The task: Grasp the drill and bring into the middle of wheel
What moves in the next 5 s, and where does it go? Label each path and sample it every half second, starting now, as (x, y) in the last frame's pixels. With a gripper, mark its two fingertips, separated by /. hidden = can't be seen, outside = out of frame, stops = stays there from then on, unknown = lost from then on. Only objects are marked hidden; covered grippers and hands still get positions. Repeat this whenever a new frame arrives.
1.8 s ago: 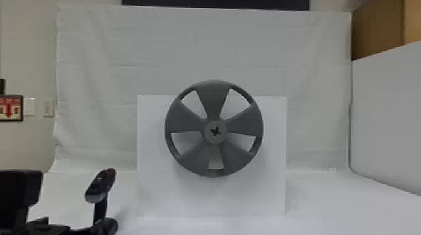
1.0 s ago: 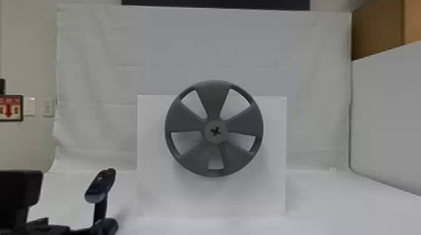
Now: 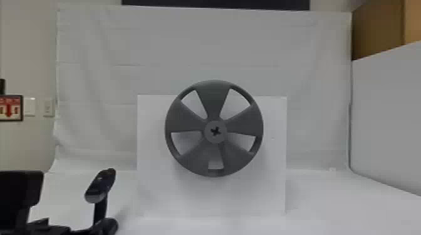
robot's left gripper: (53, 223)/(102, 226) (64, 219)/(110, 221) (81, 217)/(123, 218) (87, 212)/(128, 212) (88, 214)/(126, 213) (88, 212)/(126, 210) (86, 212)/(124, 210) (85, 210)/(122, 208) (97, 208)/(114, 207) (98, 210)/(108, 209) (98, 210)/(108, 209)

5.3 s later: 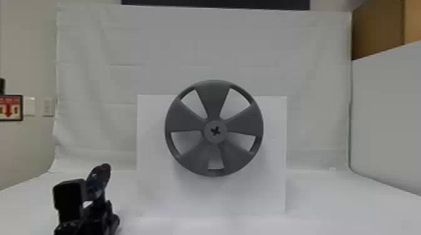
dark blue cordless drill: (100, 198) (104, 186) (112, 175) (134, 172) (162, 172) (190, 171) (196, 172) (196, 174) (193, 173) stops
robot's left gripper: (99, 205)/(109, 203) (101, 189)/(111, 188) (112, 179)/(123, 179) (139, 177)/(150, 179) (170, 177)/(181, 180) (192, 174)/(204, 177) (196, 176)/(207, 178) (195, 176)/(205, 178) (193, 177)/(203, 179) (188, 174)/(198, 175) (189, 174)/(199, 176)

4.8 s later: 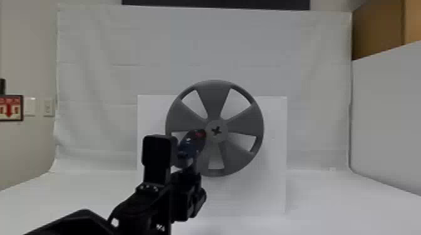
dark blue cordless drill: (191, 171) (192, 171) (192, 171) (188, 171) (177, 172) (156, 178) (140, 188) (139, 193) (139, 199) (138, 202) (138, 203)
robot's left gripper: (189, 174)/(199, 176) (189, 174)/(199, 175) (190, 173)/(200, 175) (188, 175)/(198, 177) (178, 172)/(188, 174) (159, 181)/(169, 182) (140, 193)/(150, 193) (141, 201)/(150, 200) (139, 207)/(149, 206) (138, 209)/(148, 209) (137, 211)/(147, 210)

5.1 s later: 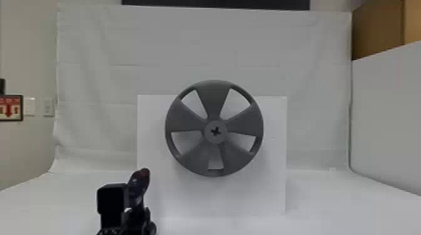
robot's left gripper: (138, 211)/(147, 210) (130, 212)/(151, 211) (116, 219)/(158, 217) (118, 214)/(156, 217) (103, 214)/(136, 222) (70, 215)/(103, 222) (17, 212)/(65, 210) (21, 204)/(71, 202) stops

